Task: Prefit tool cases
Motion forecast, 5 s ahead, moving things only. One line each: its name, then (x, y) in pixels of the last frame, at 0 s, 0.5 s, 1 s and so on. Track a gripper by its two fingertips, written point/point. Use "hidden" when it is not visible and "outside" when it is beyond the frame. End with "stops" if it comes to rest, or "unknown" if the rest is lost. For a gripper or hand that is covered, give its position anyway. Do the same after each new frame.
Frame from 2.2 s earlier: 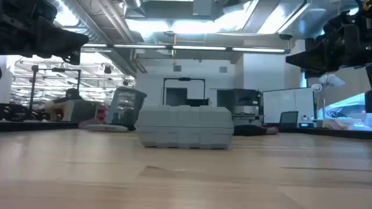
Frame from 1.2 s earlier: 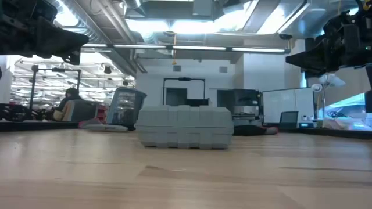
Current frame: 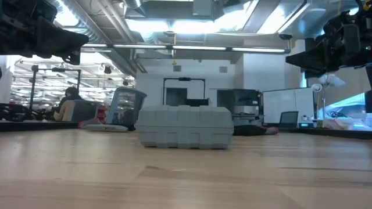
robot's left gripper: (87, 41)/(87, 41) (87, 41)/(87, 41) (87, 41)/(87, 41) (87, 41)/(87, 41) (87, 41)/(87, 41) (87, 41)/(87, 41) (87, 41)/(87, 41) (87, 41)/(87, 41) (87, 41)/(87, 41) outside (128, 4)/(128, 4)

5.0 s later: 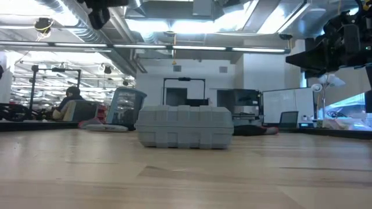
gray plastic tool case: (184, 127) (184, 127) (184, 127) (184, 127) (168, 125) (161, 118) (158, 111) (156, 103) (212, 106) (314, 131) (314, 131)
robot's left gripper: (128, 4)/(128, 4) (144, 33)/(144, 33) (114, 112)/(114, 112) (122, 146)/(122, 146) (147, 150)/(147, 150) (147, 149)/(147, 149) (153, 145)/(153, 145) (156, 141)/(156, 141) (153, 111)/(153, 111) (156, 118)/(156, 118) (212, 155)/(212, 155)
robot's right gripper: (285, 62)/(285, 62) outside (276, 80)/(276, 80) (233, 143)/(233, 143) (212, 133)/(212, 133) (201, 97)/(201, 97) (197, 91)/(197, 91) (201, 94)/(201, 94) (161, 18)/(161, 18) (209, 46)/(209, 46) (335, 82)/(335, 82)

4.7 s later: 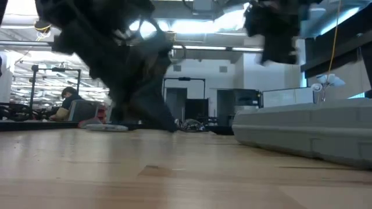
gray plastic tool case: (314, 131) (314, 131) (314, 131) (283, 107) (269, 113) (266, 129) (256, 129) (244, 121) (232, 111) (219, 101) (220, 94)
robot's left gripper: (175, 134)/(175, 134) (229, 154)/(229, 154) (235, 152)/(235, 152) (221, 146)/(221, 146) (197, 145)/(197, 145) (164, 146)/(164, 146) (185, 160)/(185, 160) (174, 166)/(174, 166) (154, 162)/(154, 162) (175, 157)/(175, 157) (188, 155)/(188, 155)
robot's right gripper: (262, 67)/(262, 67) outside outside (301, 138)/(301, 138) (256, 71)/(256, 71) (302, 116)/(302, 116) (270, 146)/(271, 146) (250, 130)/(250, 130) (227, 88)/(227, 88) (211, 78)/(211, 78) (210, 73)/(210, 73)

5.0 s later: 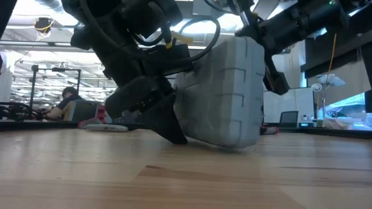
gray plastic tool case: (220, 94) (247, 115) (247, 117) (246, 118) (252, 118) (257, 113) (241, 112) (218, 113) (201, 113) (202, 113) (218, 125)
pink-handled screwdriver: hidden (231, 112) (209, 116) (206, 117) (210, 117) (214, 118) (194, 118) (167, 118) (146, 118) stops
pink-handled hammer: hidden (256, 107) (261, 113) (262, 114) (265, 114) (267, 113) (247, 112) (221, 112) (201, 111) stops
pink bit holder: hidden hidden (234, 121) (234, 121) (234, 121) (234, 121) (197, 127) (152, 133) (115, 138) stops
robot's left gripper: (188, 155)/(188, 155) (162, 152)/(162, 152) (131, 144)/(131, 144) (169, 122)/(169, 122) (193, 113)/(193, 113) (204, 110)/(204, 110) (229, 89)/(229, 89) (227, 123)/(227, 123) (225, 126)/(225, 126) stops
robot's right gripper: (210, 73)/(210, 73) (207, 66)/(207, 66) (206, 70)/(206, 70) (246, 79)/(246, 79) (269, 93)/(269, 93) (277, 129)/(277, 129) (226, 125)/(226, 125) (267, 129)/(267, 129) (260, 53)/(260, 53) (237, 61)/(237, 61) (290, 104)/(290, 104)

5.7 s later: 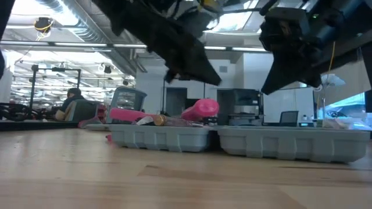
pink-handled screwdriver: (149, 118) (149, 118) (149, 118) (149, 118) (148, 108) (150, 85) (158, 63) (166, 41) (121, 64) (52, 107) (33, 118)
pink-handled hammer: (198, 112) (198, 112) (198, 112) (198, 112) (195, 109) (194, 103) (198, 104) (202, 104) (205, 107) (208, 111) (208, 111)
robot's left gripper: (218, 82)/(218, 82) (149, 99)/(149, 95) (138, 106)/(128, 102) (136, 123)/(127, 120) (134, 113)/(132, 112) (119, 68)/(119, 64) (134, 42)/(136, 34) (167, 4)/outside (140, 65)/(143, 61) (39, 108)/(45, 108) (4, 120)/(11, 121)
robot's right gripper: (264, 94)/(264, 94) (260, 88)/(260, 88) (255, 88)/(255, 88) (254, 88)/(254, 88) (254, 88)/(254, 88) (254, 88)/(254, 88) (254, 88)/(254, 88) (256, 90)/(256, 90) (268, 97)/(268, 97) (266, 96)/(266, 96) (263, 94)/(263, 94)

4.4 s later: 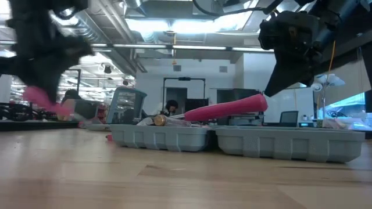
pink-handled screwdriver: (55, 105) (37, 116) (19, 126) (12, 129) (23, 129) (25, 129) (25, 130) (18, 130) (20, 130) (25, 130) (29, 129)
robot's left gripper: (44, 106)/(49, 105) (11, 118)/(18, 118) outside/(5, 126) outside/(21, 115) (6, 89)/(26, 87) (71, 112)/(72, 112) (67, 126)/(67, 126) (50, 136)/(50, 136) (43, 130)/(43, 130) (89, 130)/(89, 130) (82, 134)/(82, 134)
robot's right gripper: (266, 96)/(266, 96) (264, 94)/(264, 94) (255, 91)/(255, 91) (257, 86)/(257, 86) (253, 73)/(253, 73) (246, 65)/(246, 65) (240, 54)/(240, 54) stops

